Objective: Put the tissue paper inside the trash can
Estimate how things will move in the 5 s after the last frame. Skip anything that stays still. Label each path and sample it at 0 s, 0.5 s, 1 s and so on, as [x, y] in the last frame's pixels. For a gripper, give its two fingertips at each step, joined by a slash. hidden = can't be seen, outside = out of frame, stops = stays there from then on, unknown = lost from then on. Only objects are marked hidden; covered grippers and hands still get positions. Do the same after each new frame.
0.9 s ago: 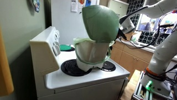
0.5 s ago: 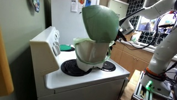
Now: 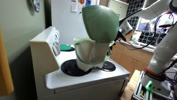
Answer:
robot gripper: [103, 42]/[108, 45] [101, 43]/[106, 46] [99, 44]/[104, 46] [96, 45]/[101, 48] [93, 47]/[98, 49] [91, 48]/[96, 50] [90, 50]/[95, 51] [91, 50]/[93, 51] [92, 49]/[93, 50] [94, 44]/[96, 44] [97, 38]/[98, 39]

